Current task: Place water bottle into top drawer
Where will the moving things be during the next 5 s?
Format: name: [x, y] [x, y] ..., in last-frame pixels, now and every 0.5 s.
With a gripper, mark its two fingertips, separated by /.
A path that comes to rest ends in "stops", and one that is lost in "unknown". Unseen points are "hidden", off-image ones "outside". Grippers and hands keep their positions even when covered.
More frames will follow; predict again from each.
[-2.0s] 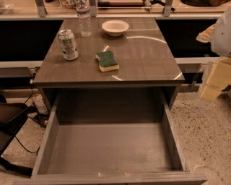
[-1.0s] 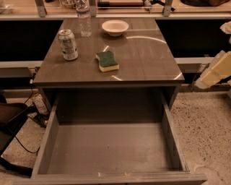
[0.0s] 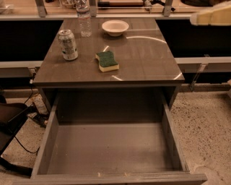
robot gripper: [191, 20]/[213, 0] [179, 15]/[194, 0] [167, 11]/[175, 0] [151, 8]/[154, 0] [127, 5]/[130, 0] [109, 6]/[113, 0] [91, 7]/[97, 0] [88, 7]/[93, 0] [84, 8]/[89, 0] [80, 9]/[85, 0] [75, 11]/[80, 0]

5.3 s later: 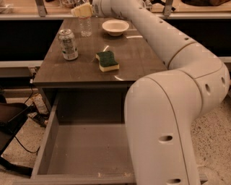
robot gripper: [72, 12]/[76, 0] [71, 13]/[76, 1] [71, 14]/[77, 2] [70, 15]/[76, 3] [68, 16]/[75, 4] [67, 17]/[75, 5] [65, 18]/[75, 7] [65, 19]/[75, 8] [66, 19]/[75, 9] [67, 18]/[76, 10] [69, 16]/[78, 11]

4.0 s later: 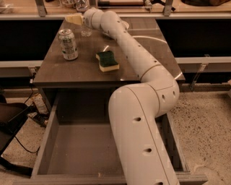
clear plastic water bottle: [84, 16] [82, 16] [80, 17] [79, 16] [80, 14] [81, 12] [86, 8] [92, 4] [104, 2] [119, 1] [127, 2]
robot gripper: [66, 19]/[75, 9] [67, 18]/[76, 10] [69, 16]/[78, 11] [71, 15]/[79, 11] [71, 12]/[80, 8] [72, 9]/[80, 6] [77, 5]/[85, 1] [84, 1]/[92, 0] [96, 0]/[103, 0] [110, 0]/[116, 0] [118, 1]/[123, 0]

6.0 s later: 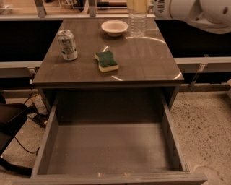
clear plastic water bottle: [138, 5] [147, 23] [156, 43] [163, 60] [165, 67] [159, 72] [145, 85] [129, 99] [116, 108] [102, 117] [93, 123]
robot gripper: [128, 3]/[132, 0] [136, 22]/[141, 14] [147, 43]/[151, 35] [154, 62]/[158, 51] [157, 69]/[160, 59] [150, 75]/[154, 64] [137, 87]/[140, 77] [122, 102]/[124, 92] [108, 112]/[111, 101] [95, 121]/[98, 110] [86, 128]/[89, 117]

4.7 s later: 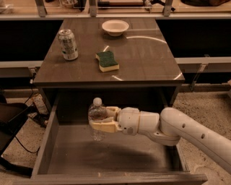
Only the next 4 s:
clear plastic water bottle: [97, 120] [92, 124] [88, 128] [88, 132] [88, 137] [88, 137] [87, 138] [87, 136] [87, 135]
robot gripper: [91, 125]/[93, 113] [85, 129]/[88, 118] [81, 133]/[84, 121] [80, 137]/[84, 125] [81, 141]/[84, 129] [80, 143]/[84, 131] [80, 143]/[83, 131] [80, 143]/[84, 128] [79, 143]/[84, 125]

